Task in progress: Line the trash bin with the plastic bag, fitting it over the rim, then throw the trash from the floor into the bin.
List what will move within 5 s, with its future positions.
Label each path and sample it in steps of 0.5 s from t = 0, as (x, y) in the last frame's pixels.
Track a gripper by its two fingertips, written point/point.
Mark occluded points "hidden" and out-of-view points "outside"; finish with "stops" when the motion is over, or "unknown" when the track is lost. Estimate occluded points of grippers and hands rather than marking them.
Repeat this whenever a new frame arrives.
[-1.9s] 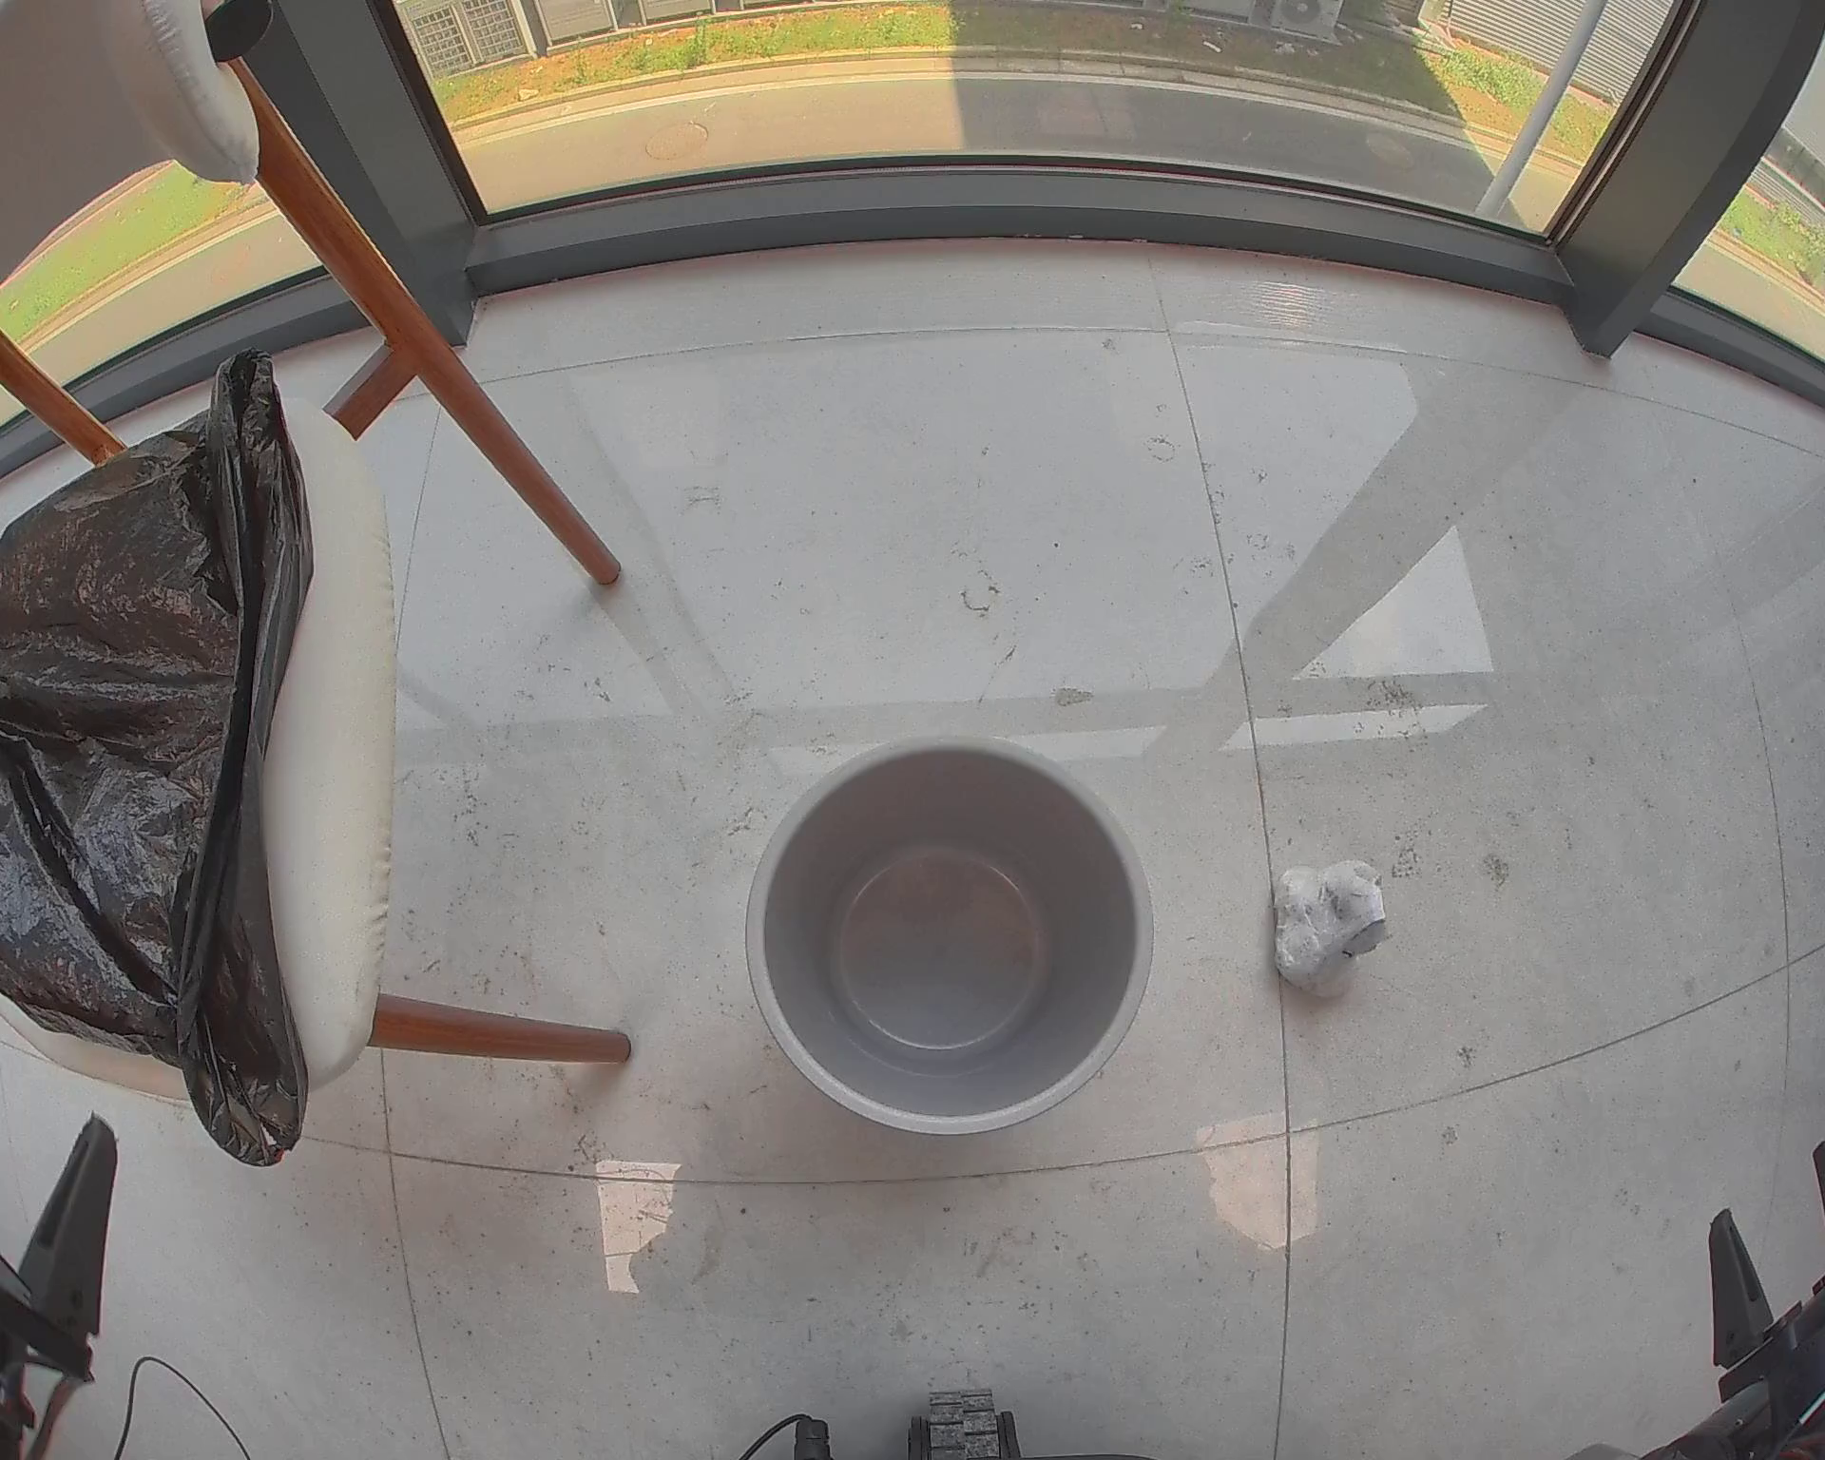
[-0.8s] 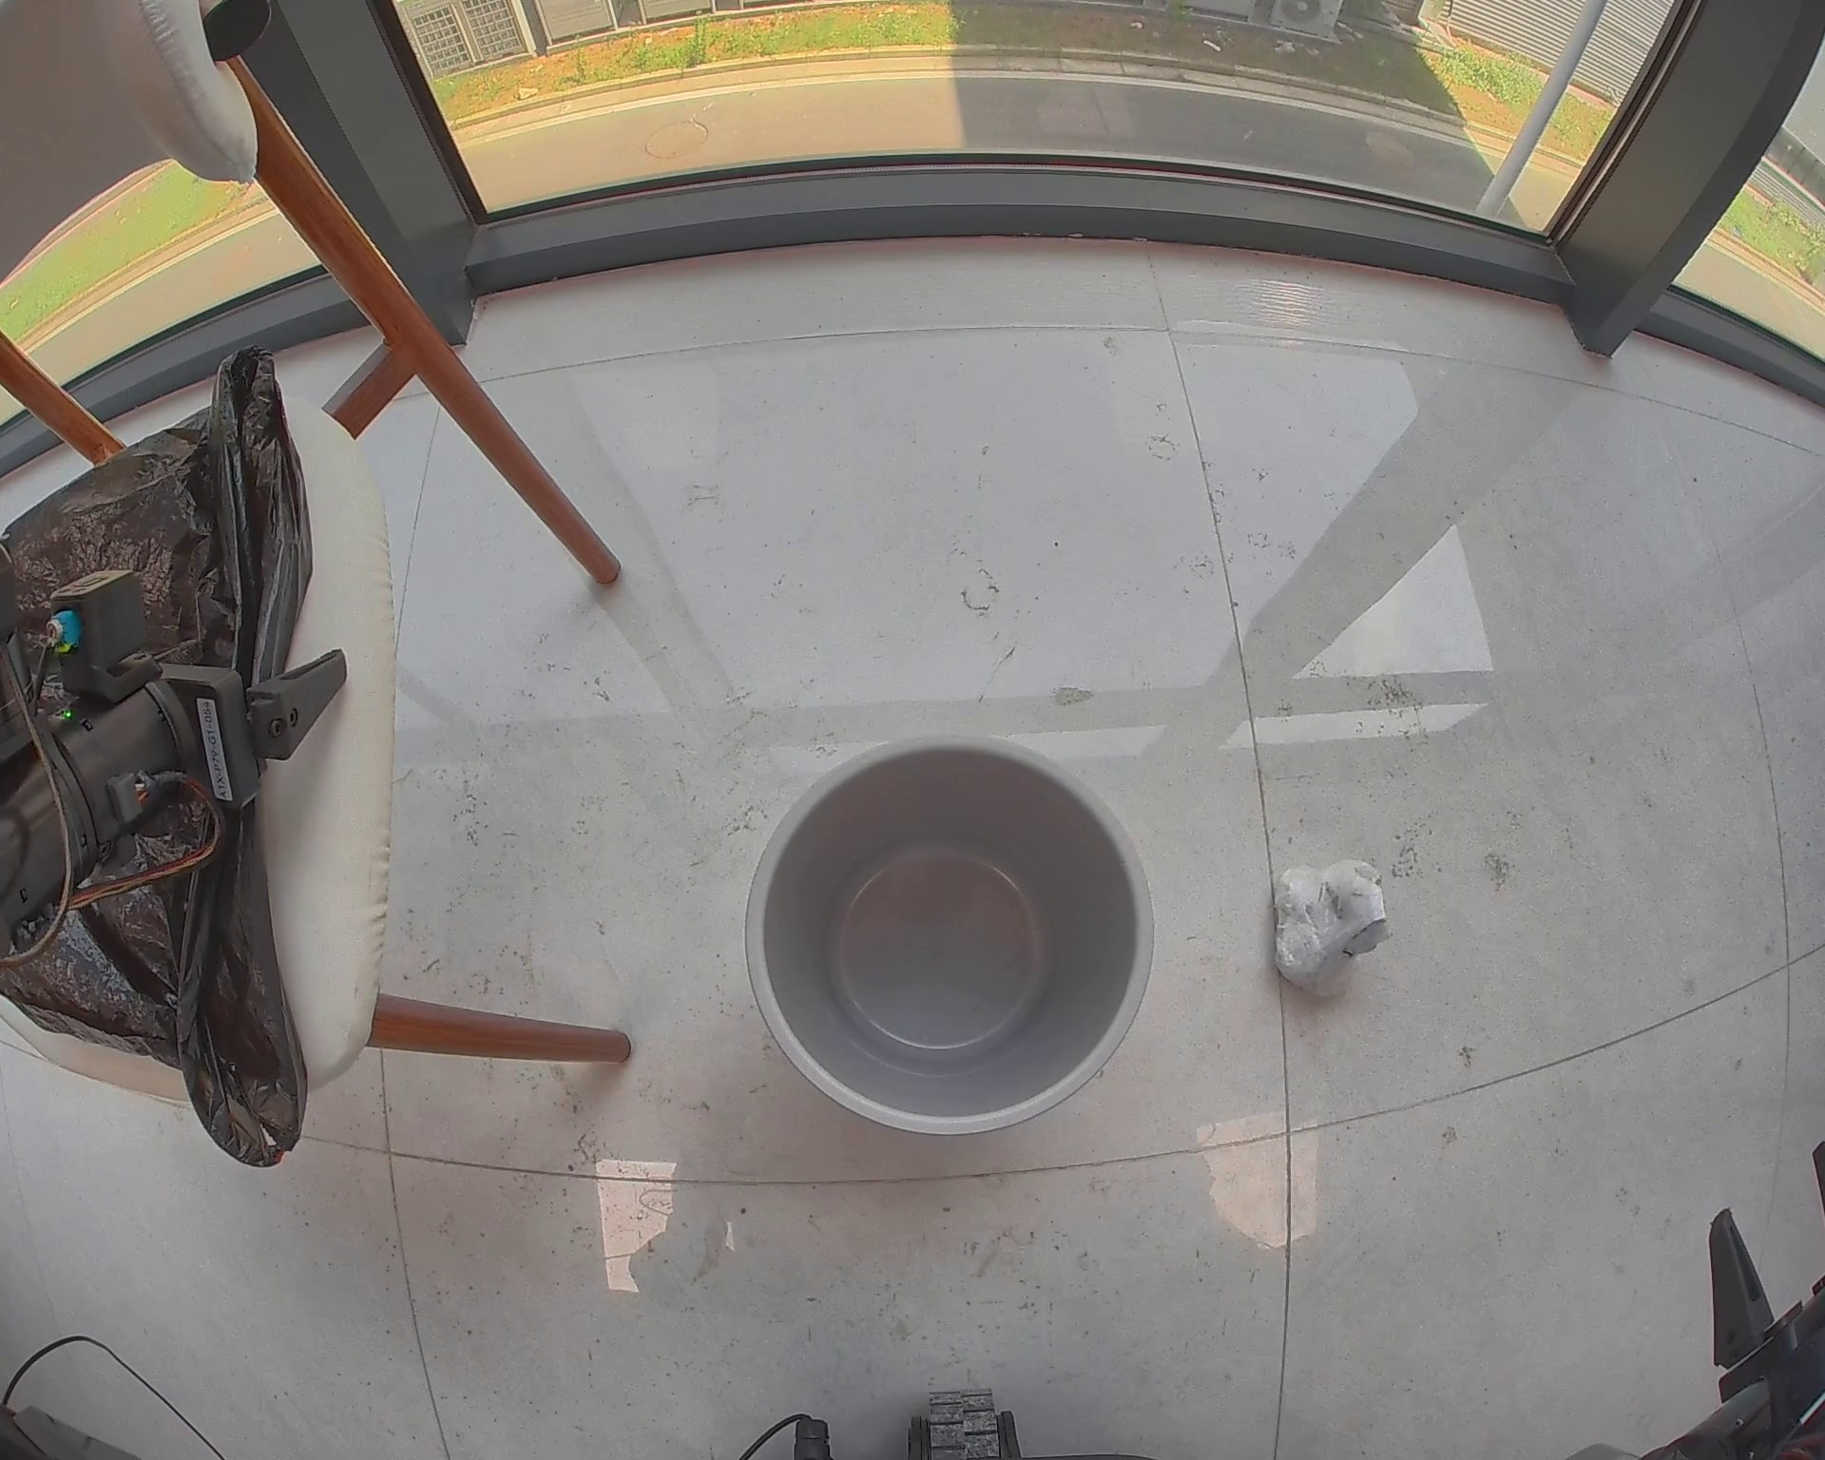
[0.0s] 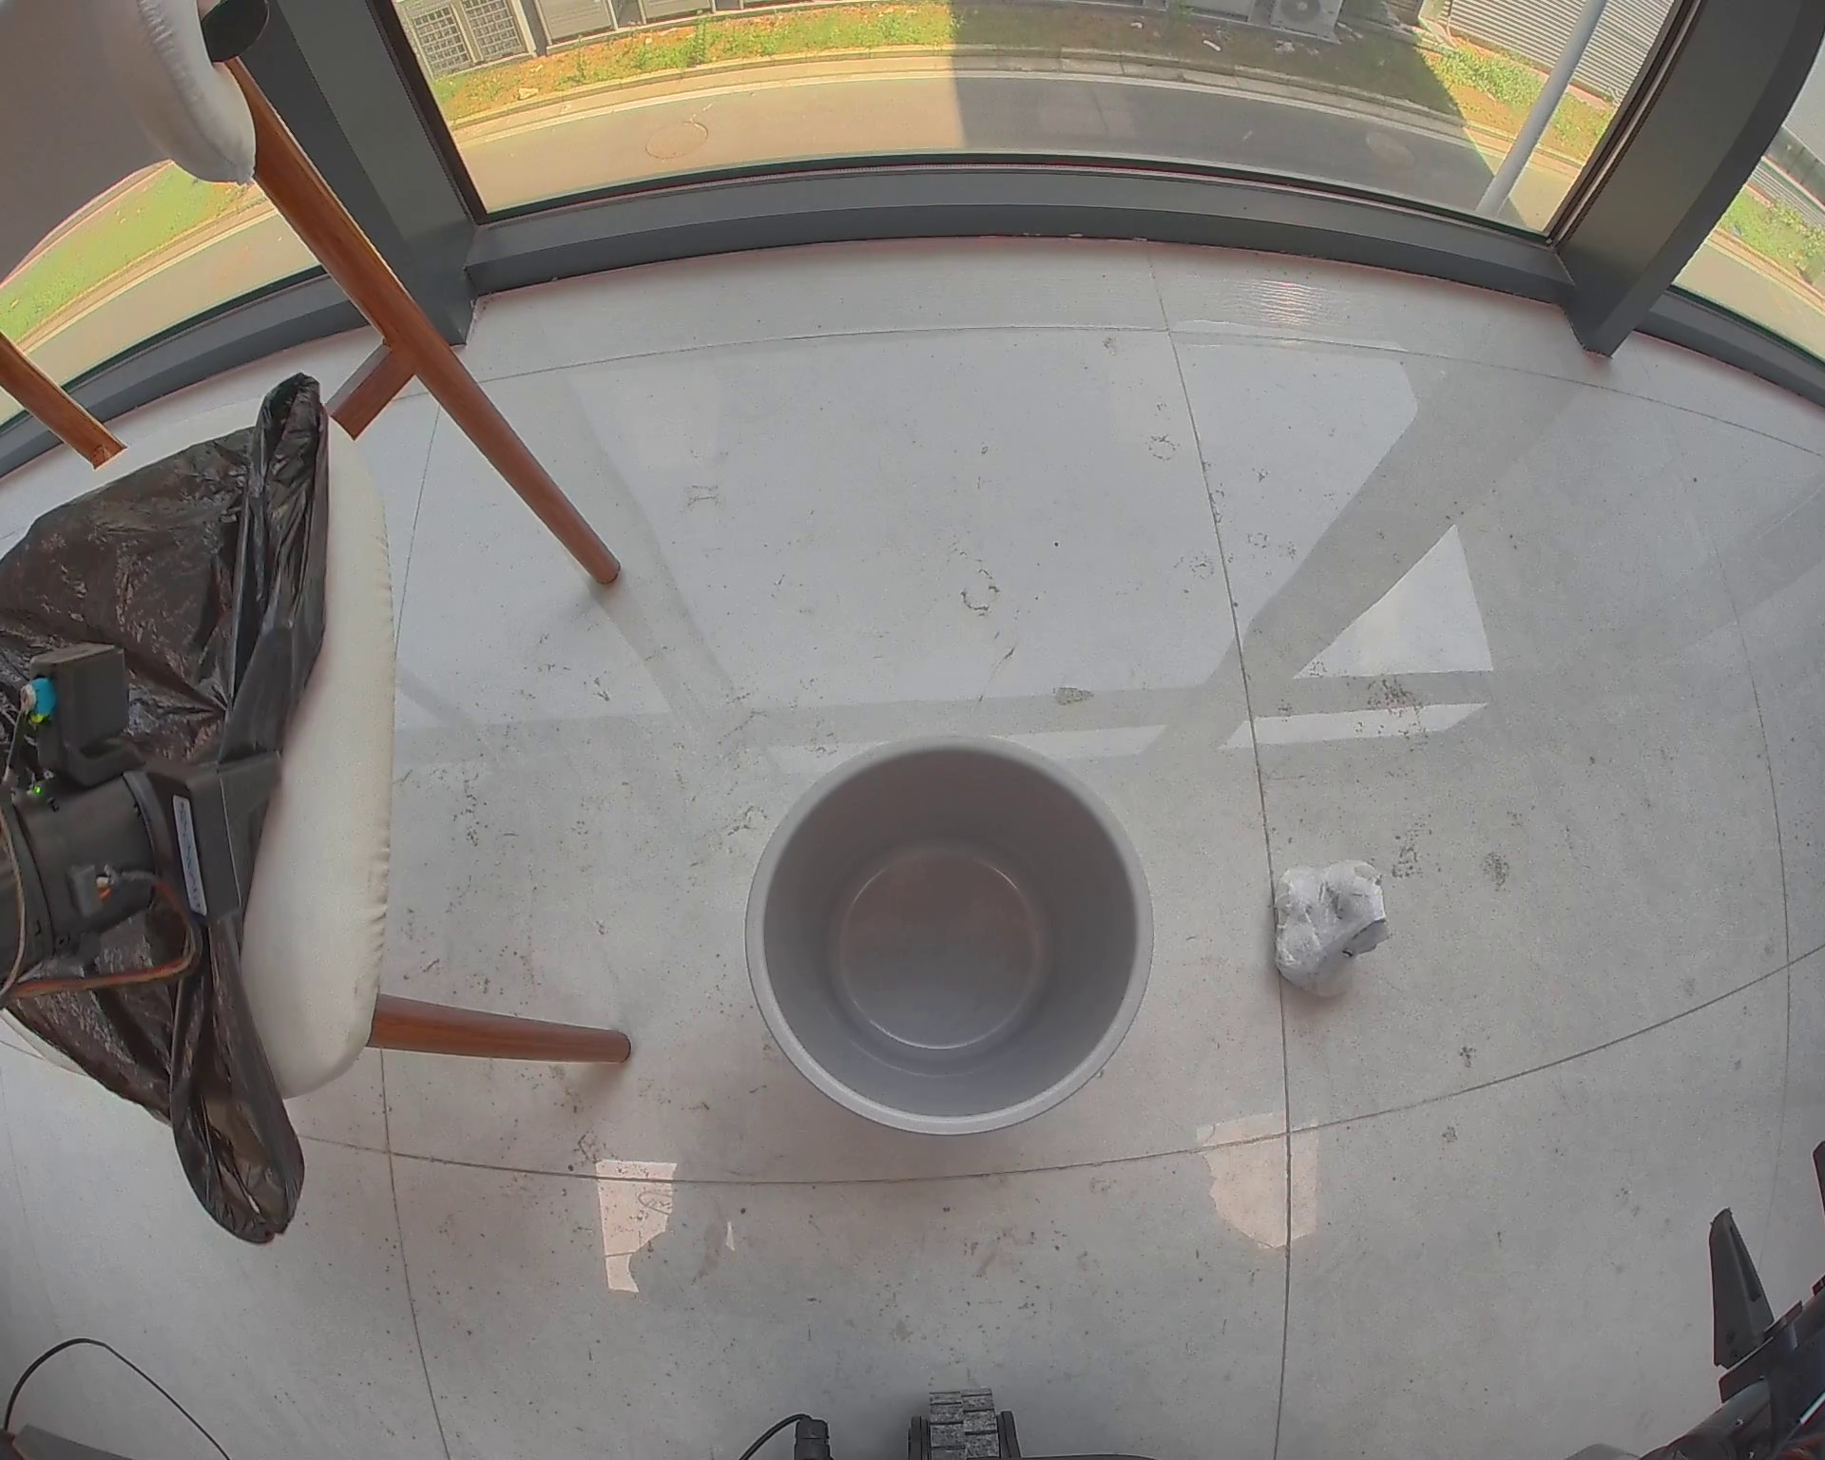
black plastic bag: (157, 790) (242, 841) (412, 797) (587, 800) (773, 876) (958, 952) (1065, 994) (1054, 984) (1042, 974) (988, 932) (930, 895)
robot's left gripper: (262, 766)/(271, 767) (357, 861)/(359, 862) (397, 955)/(387, 957) (693, 624)/(679, 611) (1119, 891)/(1122, 887) (1172, 1077)/(1177, 1077) (1288, 1205)/(1295, 1206) (1309, 1174)/(1316, 1173) (1207, 965)/(1210, 961) (1022, 815)/(1022, 809) (926, 711)/(929, 706)

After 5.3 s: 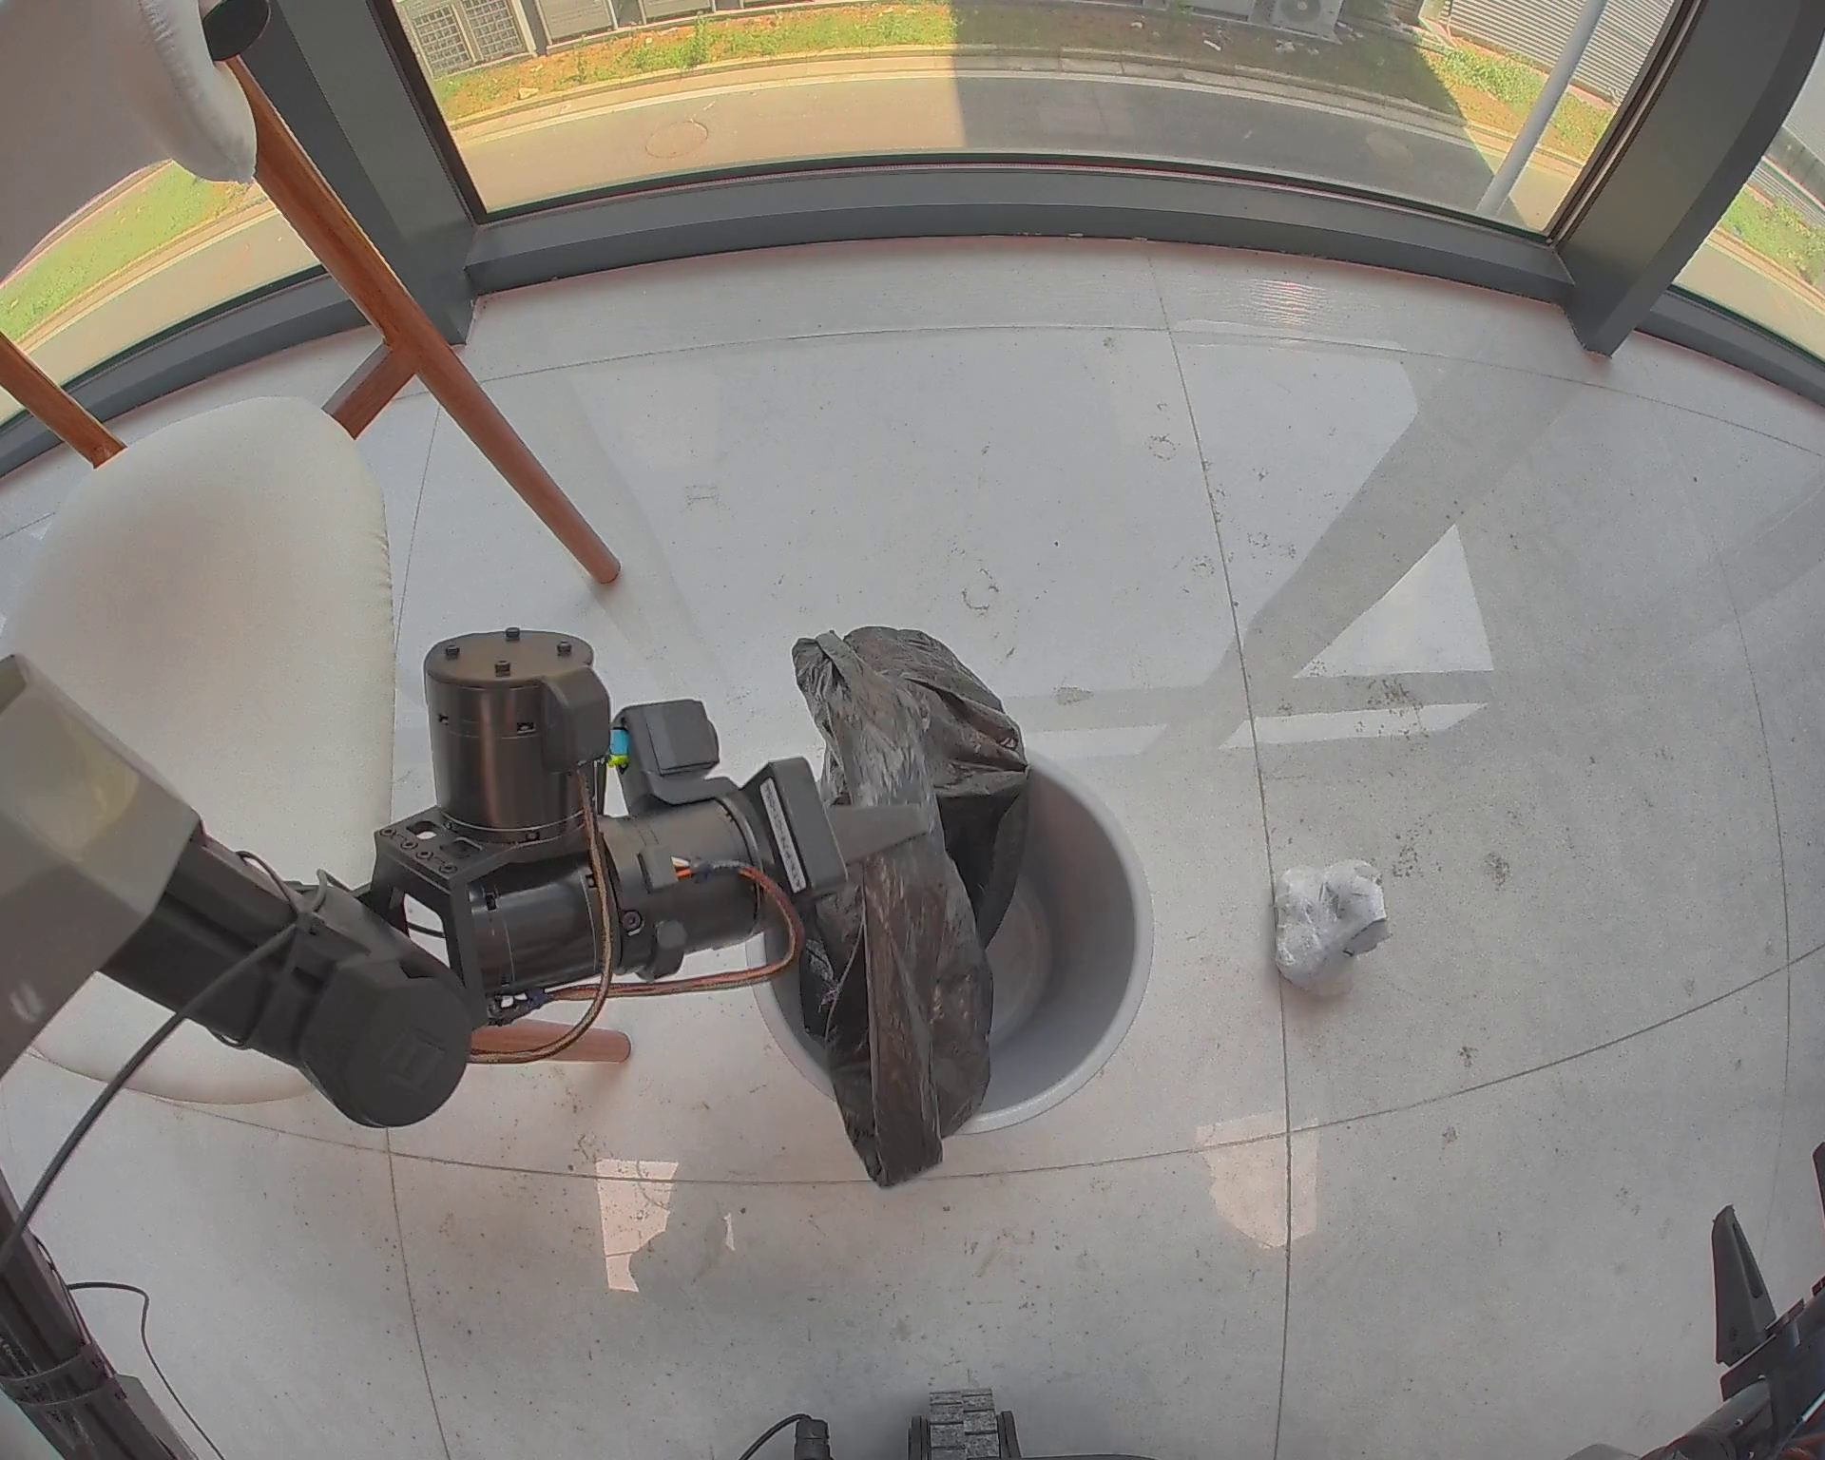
black plastic bag: (904, 884) (909, 884) (915, 884) (941, 898) (975, 923) (971, 934) (968, 939) (987, 938) (1001, 955) (1002, 972) (998, 987)
robot's left gripper: (908, 819)/(915, 815) (849, 869)/(857, 873) (876, 946)/(882, 956) (896, 1051)/(901, 1063) (892, 1091)/(894, 1104) (877, 1116)/(879, 1128) (874, 1102)/(876, 1114) (948, 1071)/(950, 1084) (959, 1066)/(961, 1079) (950, 1062)/(952, 1074) (933, 1055)/(935, 1067)
robot's right gripper: (1724, 1217)/(1817, 1158) (1724, 1217)/(1817, 1159) (1792, 1129)/outside (1691, 868)/(1736, 886) (1249, 843)/(1374, 865) (1046, 806)/(1206, 829) (976, 821)/(1158, 830) (946, 906)/(1132, 897) (1020, 1012)/(1202, 986) (1072, 1007)/(1247, 984) (1149, 1046)/(1313, 1018)

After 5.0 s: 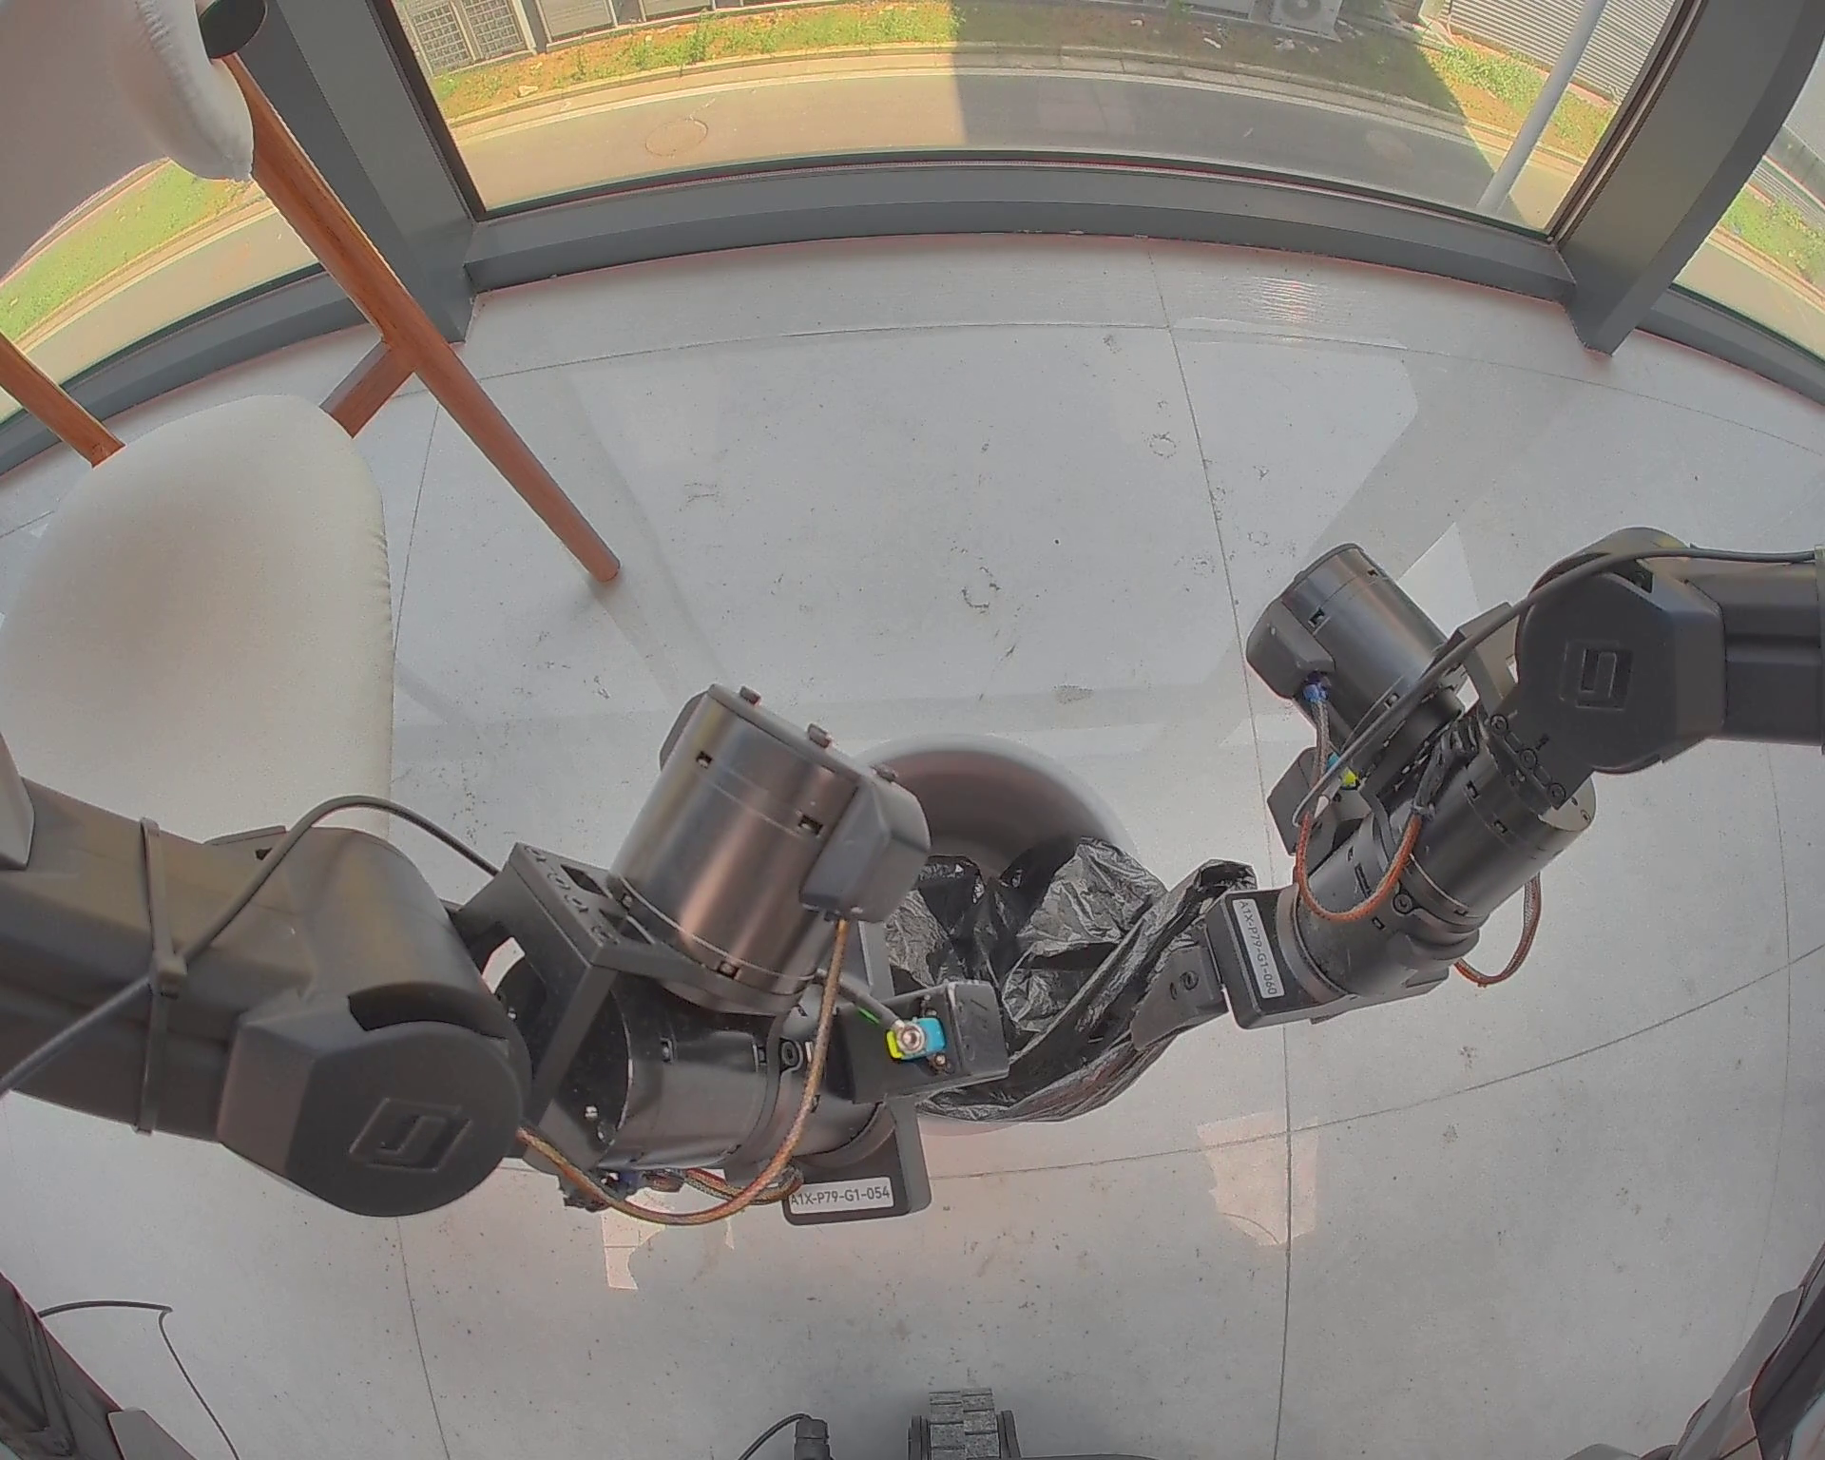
black plastic bag: (998, 987) (995, 987) (992, 987) (995, 985) (998, 984) (998, 987) (995, 989) (980, 989) (962, 986) (953, 970) (944, 953)
robot's left gripper: (933, 1055)/(935, 1067) (933, 1029)/(936, 1040) (867, 904)/(939, 1088) (884, 915)/(952, 1095) (895, 887)/(967, 1058) (901, 908)/(960, 1079) (915, 928)/(961, 1084) (916, 950)/(919, 957) (909, 888)/(914, 895) (892, 845)/(897, 852) (899, 767)/(904, 773)
robot's right gripper: (1149, 1046)/(1313, 1018) (1191, 1008)/(1355, 986) (1333, 1041)/(1480, 1020) (1368, 1058)/(1509, 1034) (1363, 1063)/(1505, 1035) (1363, 1056)/(1506, 1027) (1348, 1021)/(1492, 998) (1182, 1100)/(1353, 1099) (1018, 1128)/(1198, 1150) (1005, 1111)/(1171, 1139) (1069, 1114)/(1224, 1139)

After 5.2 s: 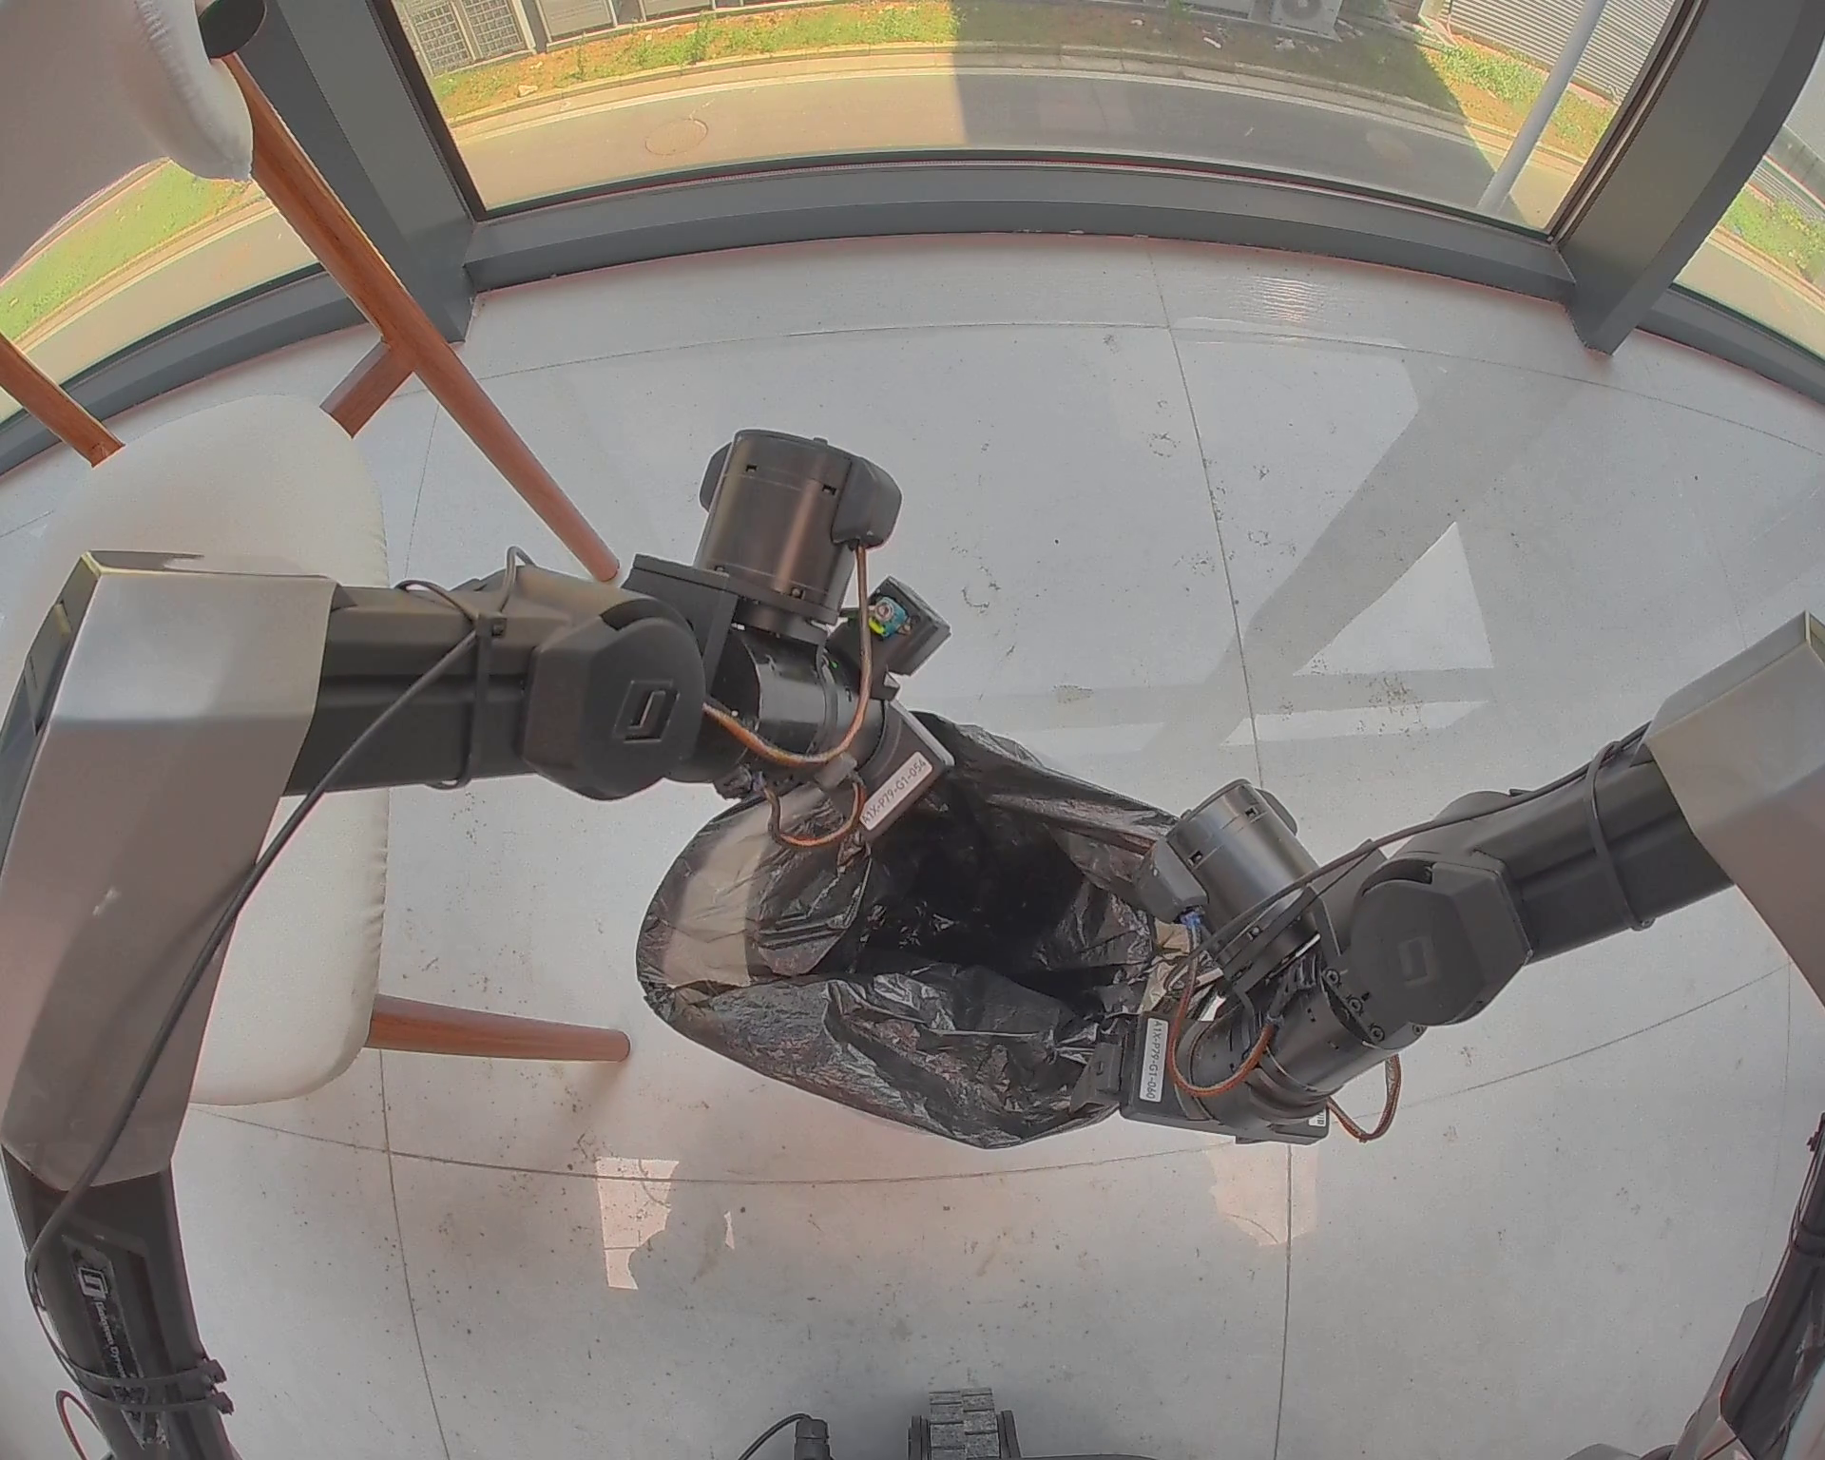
black plastic bag: (941, 947) (947, 952) (969, 978) (964, 1058) (1000, 1082) (1045, 1060) (1019, 1088) (1025, 1095) (1031, 1102) stops
gray round trash bin: (950, 935) (950, 935) (964, 964) (973, 1044) (1008, 1074) (1040, 1060) (1016, 1088) (1018, 1094) stops
robot's left gripper: (889, 722)/(894, 728) (881, 713)/(886, 719) (872, 804)/(876, 810) (849, 811)/(882, 850) (781, 860)/(867, 971) (773, 912)/(858, 1016) (746, 879)/(845, 979) (658, 885)/(762, 1000) (602, 912)/(718, 1027) (574, 937)/(698, 1061) (591, 946)/(717, 1075)
robot's right gripper: (1084, 1113)/(1237, 1138) (1113, 1168)/(1266, 1180) (1118, 1141)/(1268, 1159) (1114, 1053)/(1262, 1085) (1112, 1047)/(1261, 1079) (1120, 1048)/(1267, 1081) (1128, 1056)/(1276, 1087) (1127, 1089)/(1276, 1108) (1205, 1120)/(1215, 1121) (1305, 1185)/(1312, 1185) (1297, 1151)/(1395, 1133)

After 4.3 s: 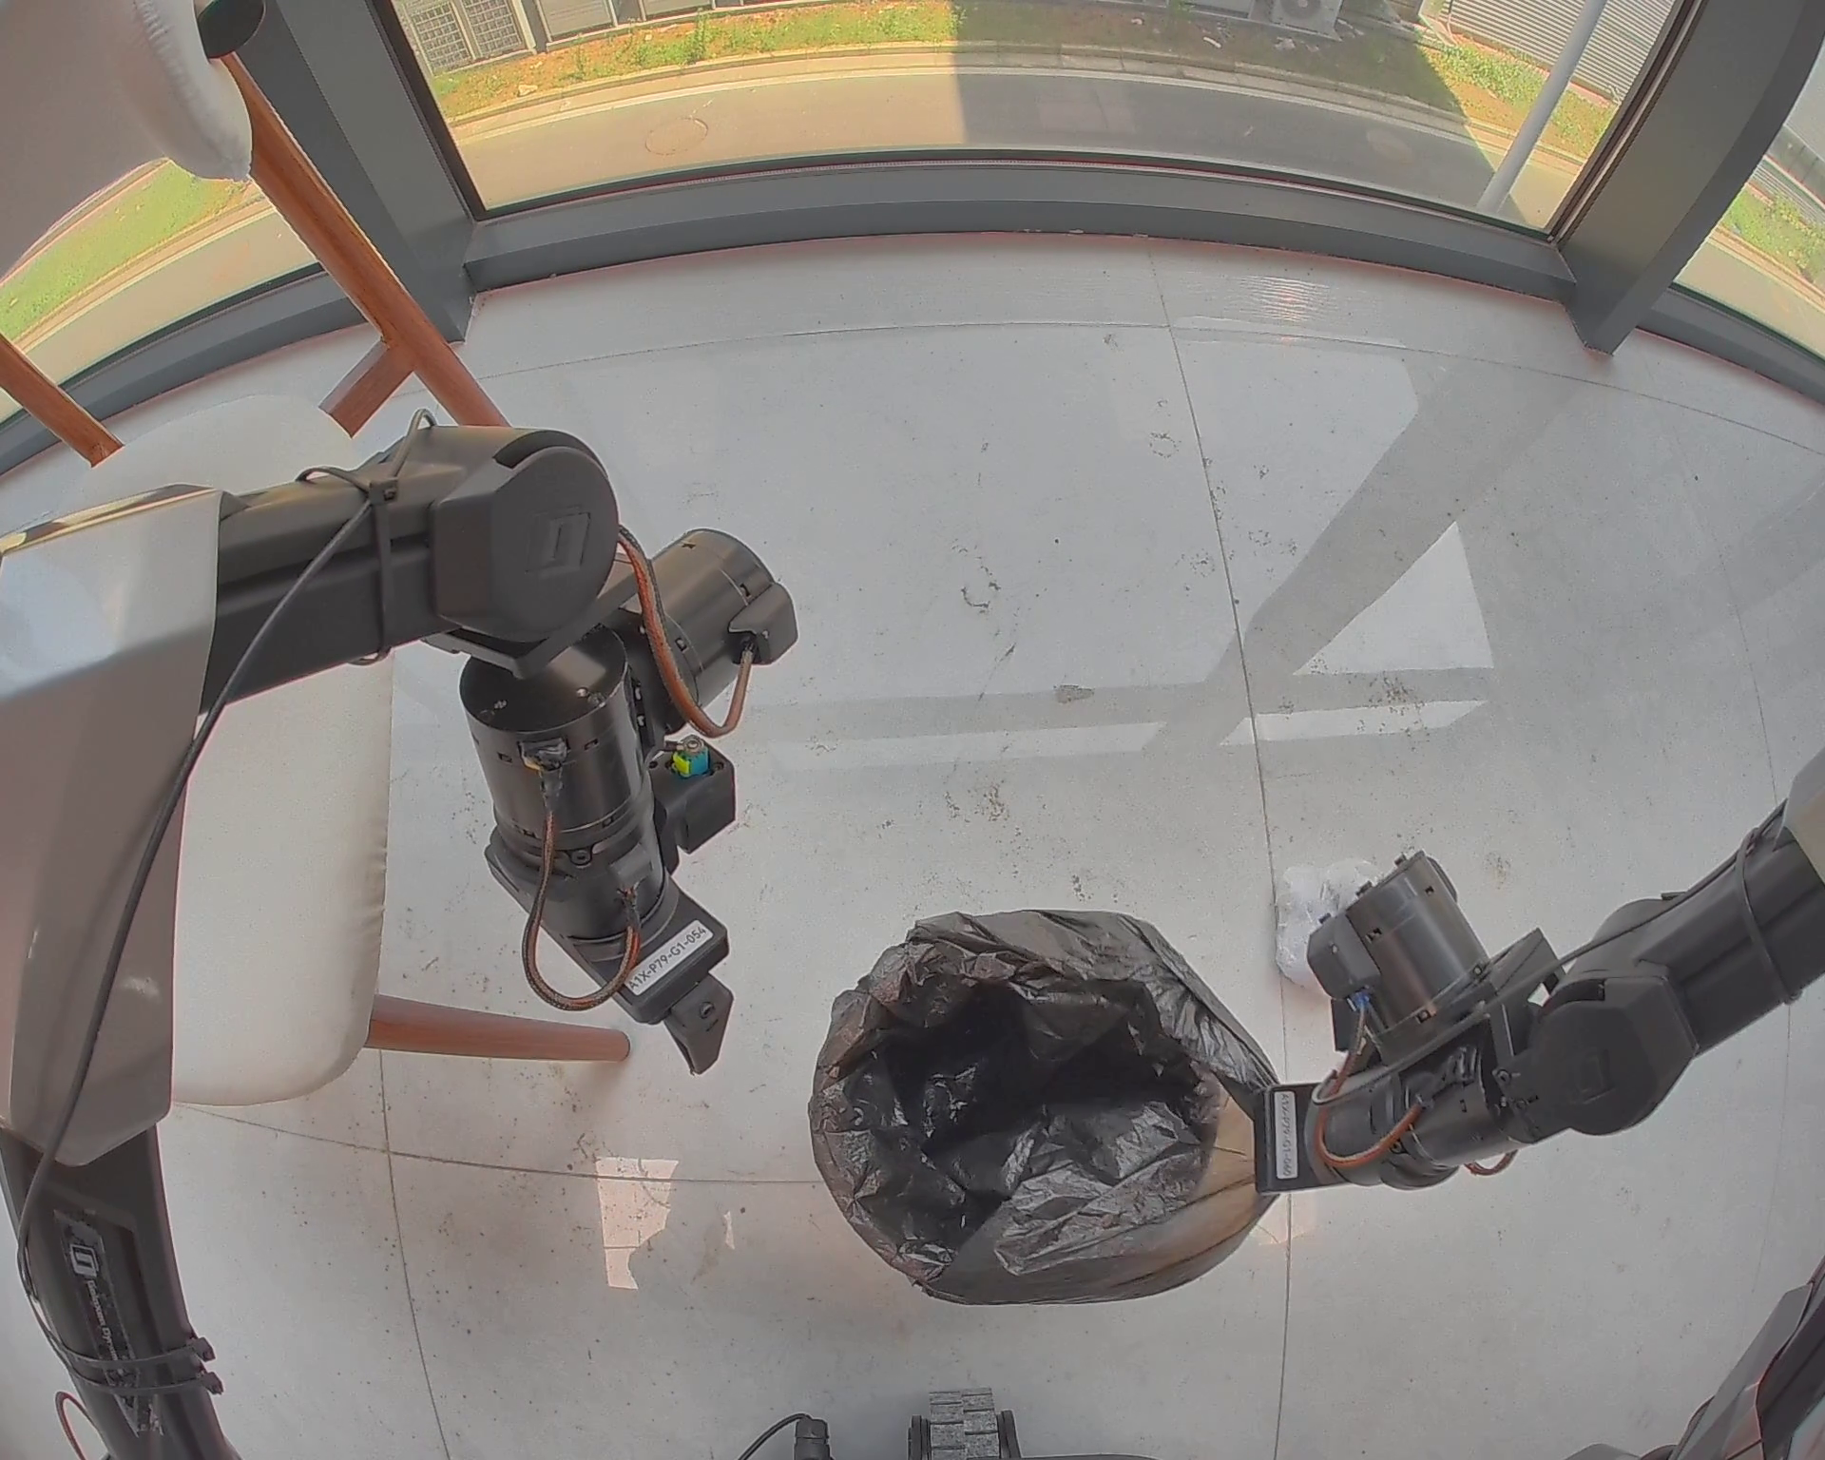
black plastic bag: (1035, 1106) (1038, 1104) (1041, 1102) (1045, 1101) (1053, 1103) (1062, 1105) (1056, 1078) (1028, 1007) (1001, 935) (1001, 912) (1001, 907)
gray round trash bin: (1021, 1104) (1023, 1103) (1025, 1102) (1029, 1101) (1041, 1103) (1054, 1105) (1050, 1078) (1024, 1008) (998, 938) (998, 917) (998, 912)
robot's left gripper: (568, 933)/(691, 1055) (588, 945)/(713, 1073) (590, 946)/(719, 1073) (591, 945)/(721, 1074) (561, 957)/(692, 1094) (552, 950)/(683, 1088) (549, 947)/(682, 1084) (542, 940)/(676, 1079) stops
robot's right gripper: (1268, 1158)/(1274, 1157) (1320, 1173)/(1334, 1171) (1260, 1081)/(1391, 1041) (1191, 988)/(1323, 960) (1189, 938)/(1311, 925) (1138, 943)/(1265, 926) (1092, 1007)/(1218, 981) (1143, 1023)/(1157, 1020) (1137, 959)/(1152, 960) (1096, 915)/(1224, 930) (1202, 861)/(1326, 889)

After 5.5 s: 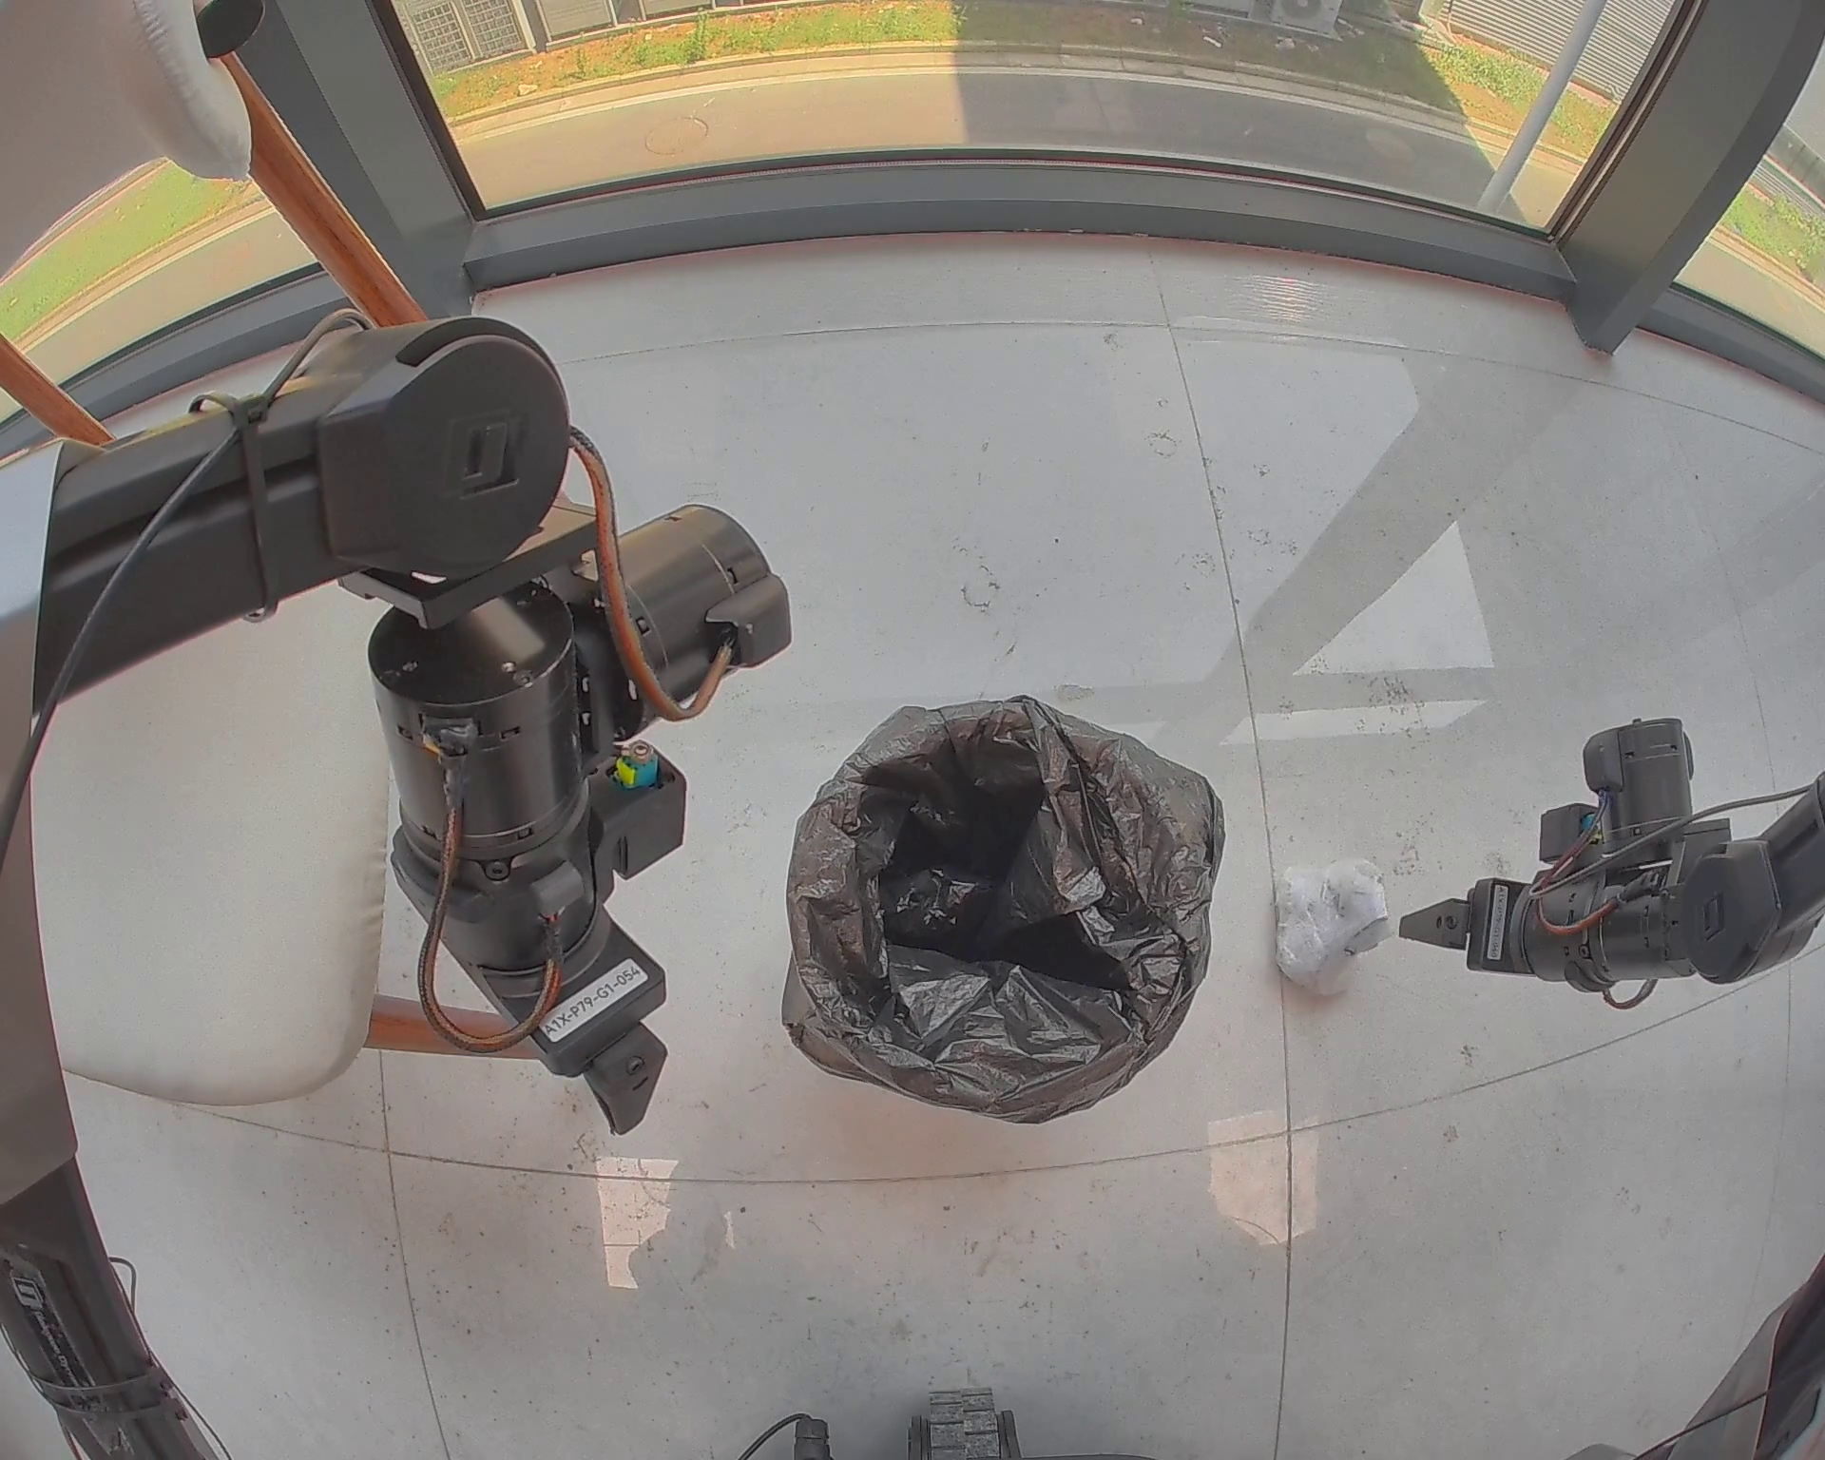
crumpled white trash: (1329, 927) (1329, 927) (1329, 927) (1329, 927) (1329, 927) (1342, 843) (1355, 758) (1230, 806) (1105, 854) (981, 901) (981, 901)
robot's left gripper: (483, 958)/(613, 1111) (487, 1012)/(646, 1174) (474, 809)/(704, 947) (473, 737)/(706, 785) (363, 746)/(569, 786) (335, 715)/(532, 735) (316, 702)/(506, 720) (292, 610)/(475, 602) (289, 607)/(470, 599) (147, 520)/(299, 423) outside/(72, 872)
robot's right gripper: (1405, 934)/(1507, 949) (1396, 955)/(1492, 968) (1386, 966)/(1480, 978) (1357, 912)/(1447, 925) (1326, 903)/(1407, 914) (1360, 899)/(1367, 900) (1381, 757)/(1388, 758) (1229, 811)/(1238, 809) (1098, 823)/(1154, 806) (1263, 719)/(1391, 711) (1686, 824)/(1773, 834)

